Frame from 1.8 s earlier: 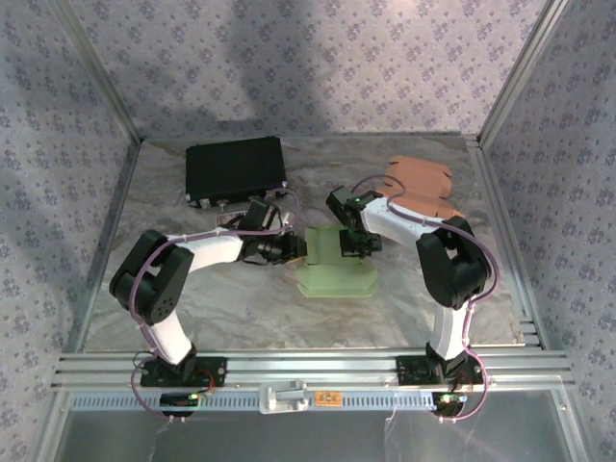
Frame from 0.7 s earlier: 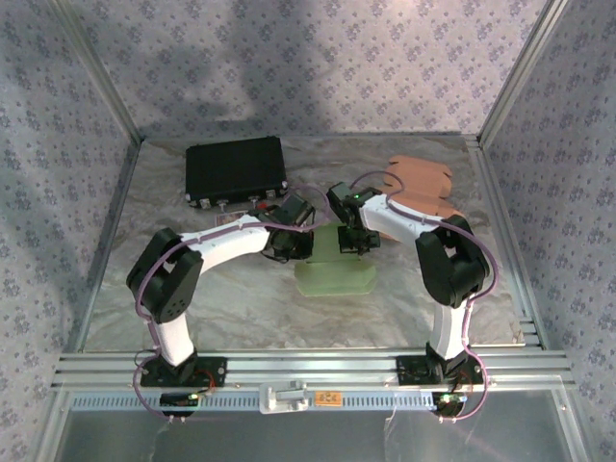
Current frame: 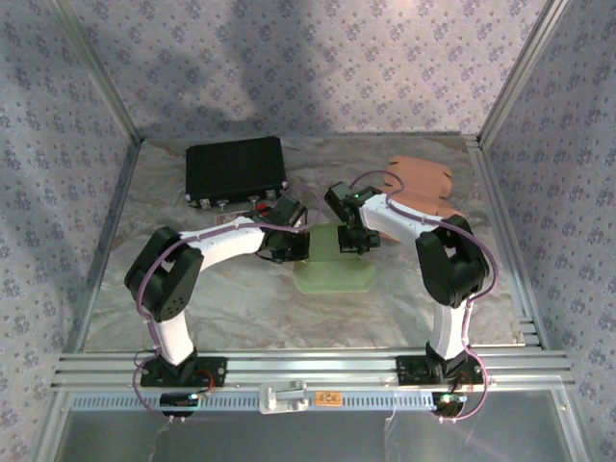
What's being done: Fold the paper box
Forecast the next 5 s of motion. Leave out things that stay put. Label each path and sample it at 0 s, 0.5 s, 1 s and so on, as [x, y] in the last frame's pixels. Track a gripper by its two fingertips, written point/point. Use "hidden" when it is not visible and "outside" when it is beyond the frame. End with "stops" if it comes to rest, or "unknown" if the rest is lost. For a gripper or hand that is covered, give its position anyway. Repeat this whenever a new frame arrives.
green paper box: [334, 260] [331, 262] [331, 262] [330, 263] [330, 262] [330, 263] [329, 263] [328, 263] [329, 263] [325, 254] [325, 245]
robot's left gripper: [304, 256]/[304, 256] [300, 258]/[303, 257] [301, 257]/[304, 257] [298, 257]/[304, 257] [297, 256]/[304, 256] [297, 245]/[308, 245] [298, 238]/[307, 238] [299, 236]/[299, 236] [290, 234]/[301, 234] [276, 198]/[290, 194] [252, 265]/[260, 260]
robot's right gripper: [359, 249]/[359, 249] [356, 251]/[356, 250] [355, 250]/[356, 250] [355, 250]/[355, 250] [354, 250]/[355, 250] [355, 249]/[355, 249] [353, 251]/[354, 251] [353, 251]/[353, 251] [353, 251]/[353, 251] [355, 256]/[355, 256] [345, 271]/[345, 272]

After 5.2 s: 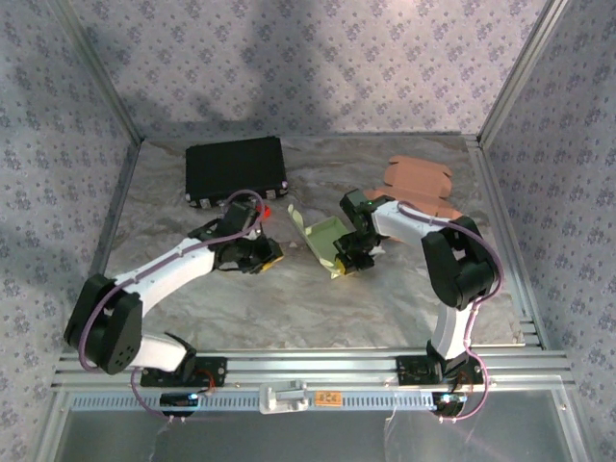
robot's left gripper: [272, 262]/[280, 257] [290, 243]/[298, 237] [292, 241]/[299, 235] [292, 240]/[300, 234] [284, 237]/[294, 230] [251, 241]/[263, 235] [242, 258]/[255, 253] [251, 260]/[264, 256] [274, 250]/[290, 252] [280, 259]/[297, 267] [283, 235]/[297, 240]
robot's right gripper: [341, 272]/[341, 272] [335, 247]/[347, 261] [305, 223]/[321, 221] [304, 231]/[313, 228] [310, 224]/[311, 224] [334, 209]/[334, 209] [332, 217]/[333, 220] [337, 190]/[348, 206] [373, 202]/[391, 202] [369, 240]/[387, 232] [361, 233]/[378, 225]

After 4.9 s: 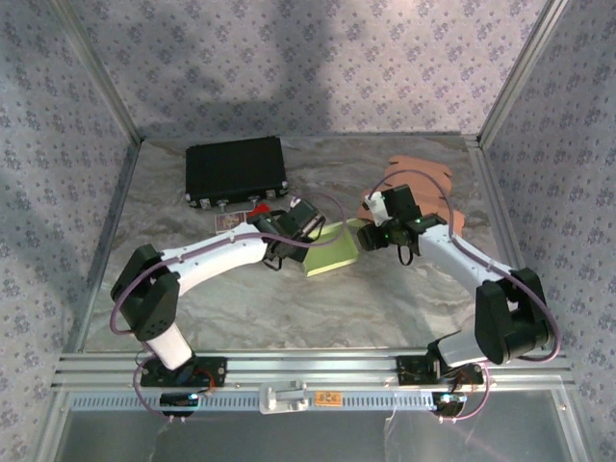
green paper box: [328, 246] [327, 244] [326, 241] [324, 238] [320, 234] [317, 230] [314, 228] stops
robot's left gripper: [285, 239]/[300, 245] [285, 234]/[293, 238] [290, 233]/[295, 235] [289, 232]/[292, 233] [291, 227]/[292, 227] [288, 217]/[289, 217] [285, 209]/[286, 209] [284, 220]/[286, 220] [284, 227]/[284, 227] [288, 220]/[288, 220] [290, 224]/[290, 224]
robot's right gripper: [363, 237]/[380, 229] [355, 221]/[370, 213] [352, 214]/[366, 205] [353, 217]/[363, 211] [352, 213]/[352, 213] [347, 215]/[348, 215] [340, 216]/[340, 216] [337, 219]/[337, 219] [336, 225]/[336, 225] [337, 218]/[338, 218] [337, 218]/[337, 218]

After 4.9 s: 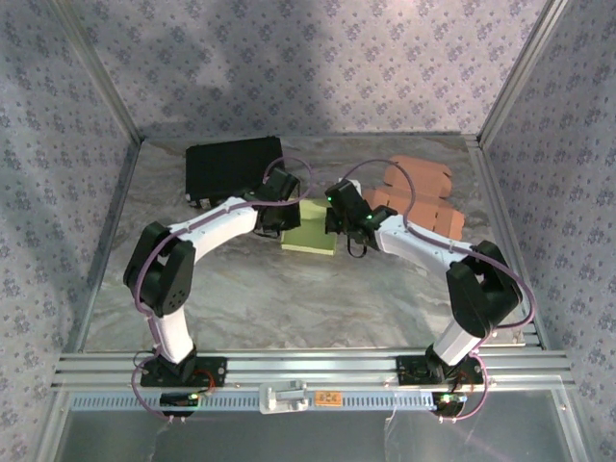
robot's left gripper: [290, 222]/[291, 222] [291, 227]/[291, 227] [289, 228]/[290, 228] [289, 228]/[289, 228] [289, 229]/[289, 229] [282, 242]/[285, 241] [277, 249]/[289, 246] [261, 225]/[275, 219] [260, 220]/[278, 212] [267, 213]/[283, 208] [273, 218]/[289, 215]
robot's right gripper: [338, 217]/[338, 217] [336, 221]/[336, 221] [321, 227]/[339, 232] [355, 197]/[366, 212] [341, 210]/[350, 223] [324, 222]/[333, 232] [324, 225]/[332, 234] [327, 229]/[336, 237] [328, 228]/[338, 235] [325, 223]/[335, 232] [323, 220]/[333, 231]

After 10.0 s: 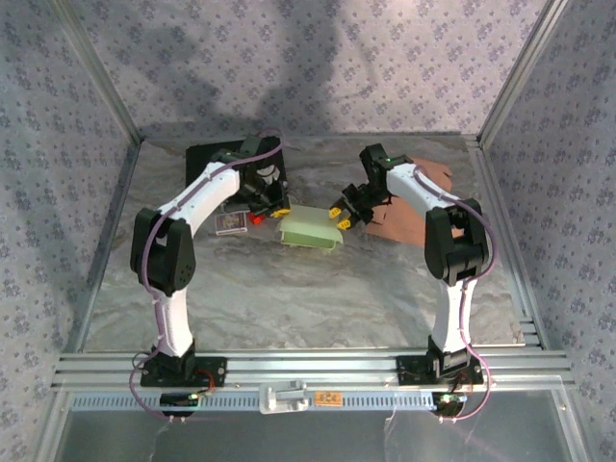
green paper box: [311, 228] [312, 228] [312, 228] [312, 230] [310, 236] [309, 239] [309, 238] [308, 237] [308, 240] [308, 245] [309, 249]
robot's left gripper: [285, 214]/[288, 213] [285, 214]/[287, 213] [284, 211]/[285, 210] [283, 219]/[285, 218] [281, 221]/[290, 213] [272, 229]/[284, 219] [280, 228]/[290, 220] [282, 225]/[288, 220] [280, 232]/[288, 227] [278, 242]/[289, 237] [276, 249]/[287, 243]
robot's right gripper: [331, 218]/[336, 225] [332, 217]/[337, 223] [333, 214]/[336, 218] [333, 213]/[336, 216] [333, 218]/[335, 221] [332, 219]/[334, 222] [331, 219]/[334, 222] [331, 219]/[333, 223] [332, 227]/[335, 230] [332, 232]/[340, 238] [331, 242]/[342, 248]

